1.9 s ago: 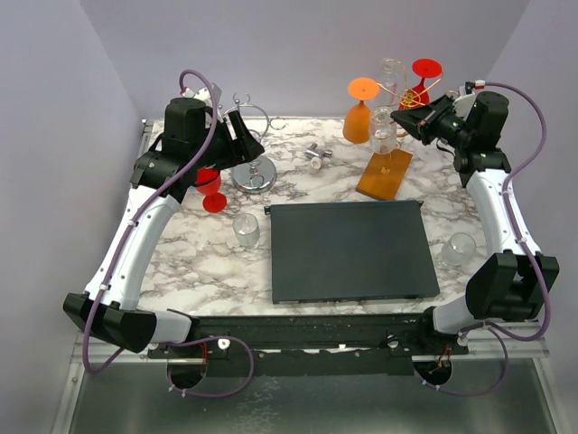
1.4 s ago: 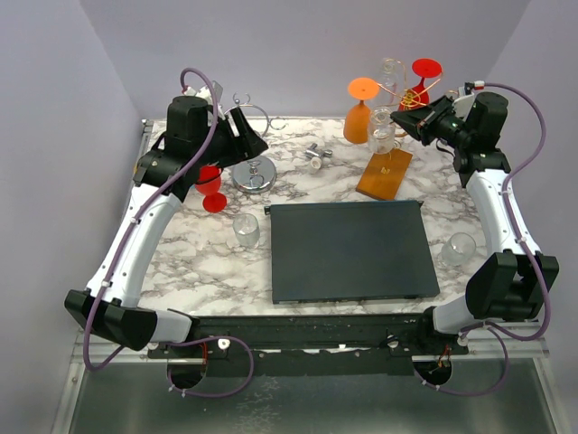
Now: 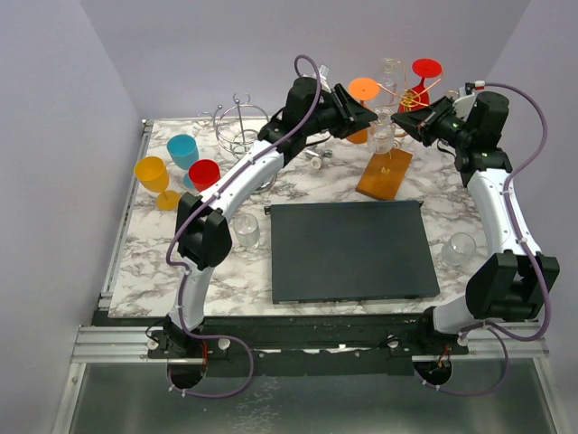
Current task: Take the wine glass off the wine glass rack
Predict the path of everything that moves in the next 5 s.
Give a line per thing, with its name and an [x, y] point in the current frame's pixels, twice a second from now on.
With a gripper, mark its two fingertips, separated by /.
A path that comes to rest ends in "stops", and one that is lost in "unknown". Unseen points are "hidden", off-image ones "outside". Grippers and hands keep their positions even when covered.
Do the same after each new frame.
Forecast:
clear wine glass: [381, 131] [378, 129] [377, 128] [378, 128] [383, 128] [377, 126] [372, 123] [371, 122] [375, 120] [381, 121] [388, 123]
robot's left gripper: [369, 123]/[375, 116] [373, 118]/[375, 115] [374, 115]/[374, 115] [376, 113]/[376, 113] [378, 115]/[378, 114] [374, 116]/[376, 113] [370, 120]/[379, 107] [363, 124]/[377, 106] [359, 128]/[373, 110] [356, 126]/[369, 108] [353, 128]/[366, 110]
robot's right gripper: [392, 118]/[392, 118] [392, 117]/[392, 117] [391, 116]/[392, 117] [391, 114]/[391, 116] [390, 115]/[390, 115] [386, 115]/[386, 115] [385, 107]/[385, 107] [384, 105]/[384, 105] [386, 103]/[386, 103] [392, 103]/[392, 103] [400, 106]/[400, 106]

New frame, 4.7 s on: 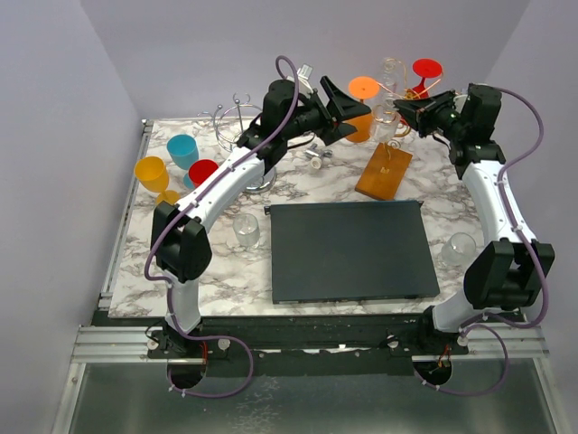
clear wine glass: [384, 121] [390, 125] [395, 133] [374, 144] [353, 154] [319, 141] [295, 124] [284, 124] [277, 123] [271, 125] [260, 144]
robot's left gripper: [355, 127]/[368, 109] [353, 126]/[365, 108] [351, 130]/[364, 112] [344, 141]/[356, 124] [307, 153]/[319, 139] [270, 150]/[275, 139] [277, 139]/[272, 129] [278, 134]/[262, 124] [269, 128]/[260, 124] [262, 125]/[260, 124] [259, 133]/[260, 132]
robot's right gripper: [396, 104]/[396, 104] [403, 106]/[403, 106] [406, 115]/[406, 115] [408, 135]/[408, 135] [383, 145]/[383, 145] [338, 119]/[338, 119] [314, 107]/[314, 107] [304, 106]/[304, 106] [298, 107]/[298, 107] [304, 106]/[301, 116] [317, 110]/[326, 125]

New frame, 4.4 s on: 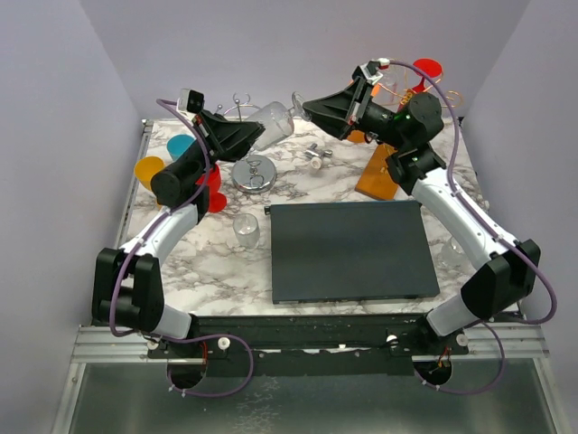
clear wine glass: [272, 122] [269, 137] [222, 175] hidden hidden [174, 223] [177, 223] stops
robot's left gripper: [261, 123]/[259, 122] [264, 133]/[264, 132] [227, 168]/[228, 167] [190, 205]/[192, 204] [177, 219]/[179, 218] [183, 217]/[185, 216] [183, 217]/[186, 215] [181, 217]/[187, 213] [173, 210]/[184, 202] [166, 198]/[187, 182] [208, 168]/[237, 156]
robot's right gripper: [302, 108]/[300, 111] [314, 110]/[321, 125] [322, 109]/[338, 121] [333, 100]/[353, 106] [366, 98]/[386, 101] [360, 105]/[380, 108] [355, 108]/[375, 113] [354, 109]/[375, 113] [346, 107]/[368, 111] [347, 75]/[376, 82] [425, 44]/[451, 62]

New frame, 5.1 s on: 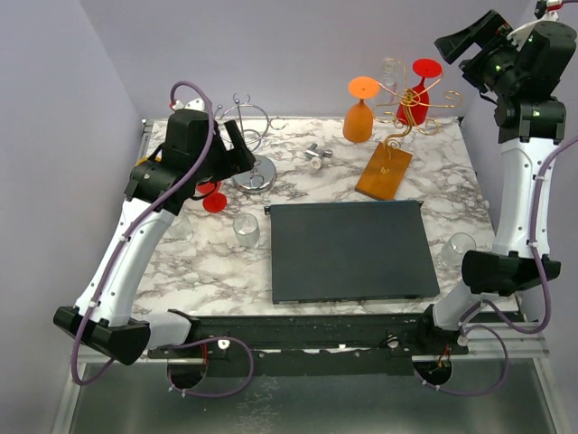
red wine glass: [416, 95] [416, 95] [416, 95] [416, 95] [416, 95] [416, 95] [416, 95] [419, 94] [424, 92] [429, 90] [430, 88]
robot's left gripper: [224, 168]/[253, 158] [250, 170]/[281, 163] [254, 171]/[285, 164] [259, 171]/[289, 164] stops
robot's right gripper: [438, 41]/[461, 61] [453, 47]/[468, 65] [445, 57]/[455, 70] [440, 68]/[448, 79] [440, 68]/[447, 79] [440, 64]/[447, 75] [425, 69]/[431, 79] [428, 71]/[432, 79] [431, 70]/[433, 75] [430, 74]/[430, 74] [431, 68]/[431, 68]

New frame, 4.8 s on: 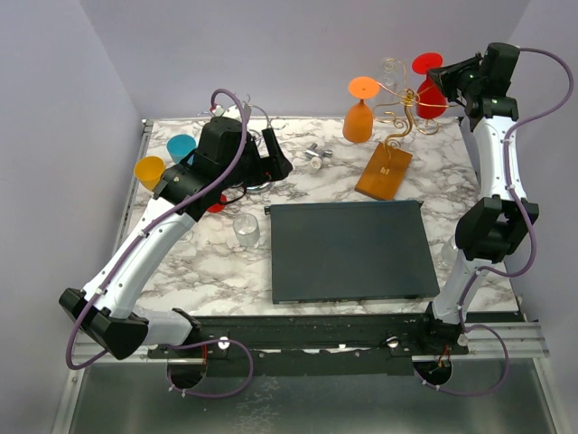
red wine glass: [430, 89] [429, 86] [429, 88] [433, 89] [431, 87] [425, 85] [419, 83] [418, 73] [429, 60] [453, 32] [438, 18]
robot's left gripper: [261, 173]/[292, 167] [259, 173]/[290, 167] [259, 174]/[290, 168] [259, 174]/[290, 168] [259, 175]/[290, 168] [259, 176]/[290, 170] [259, 176]/[290, 169] [259, 176]/[290, 169] [259, 176]/[290, 169] [258, 172]/[290, 165] [261, 145]/[293, 139]
robot's right gripper: [430, 73]/[430, 73] [432, 65]/[432, 65] [432, 70]/[432, 70] [438, 72]/[438, 72] [443, 74]/[443, 74] [436, 82]/[436, 82] [427, 69]/[427, 69] [425, 62]/[425, 62] [434, 53]/[434, 53] [455, 29]/[455, 29] [462, 8]/[462, 8]

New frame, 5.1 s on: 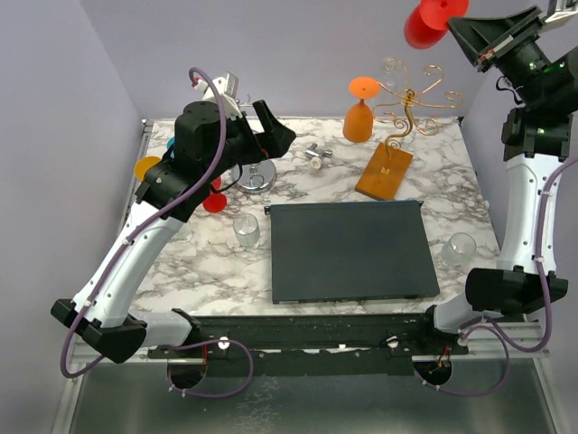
red wine glass: [432, 17] [351, 46] [312, 65] [294, 76] [287, 84] [274, 100] [236, 138] [196, 185] [189, 223] [201, 228] [205, 229]
robot's left gripper: [262, 139]/[294, 133] [254, 99]/[268, 94] [264, 87]/[266, 90] [265, 85]/[262, 89] [259, 92]/[258, 92] [254, 104]/[254, 104] [228, 126]/[228, 126] [202, 179]/[202, 179] [199, 212]/[199, 212] [214, 220]/[214, 220] [218, 221]/[218, 221]
robot's right gripper: [448, 20]/[448, 20] [385, 48]/[385, 48] [342, 66]/[342, 66] [342, 72]/[342, 72] [343, 79]/[342, 81] [340, 67]/[340, 85] [353, 70]/[367, 82] [357, 76]/[376, 85] [358, 79]/[380, 87] [361, 80]/[384, 87] [364, 81]/[388, 87]

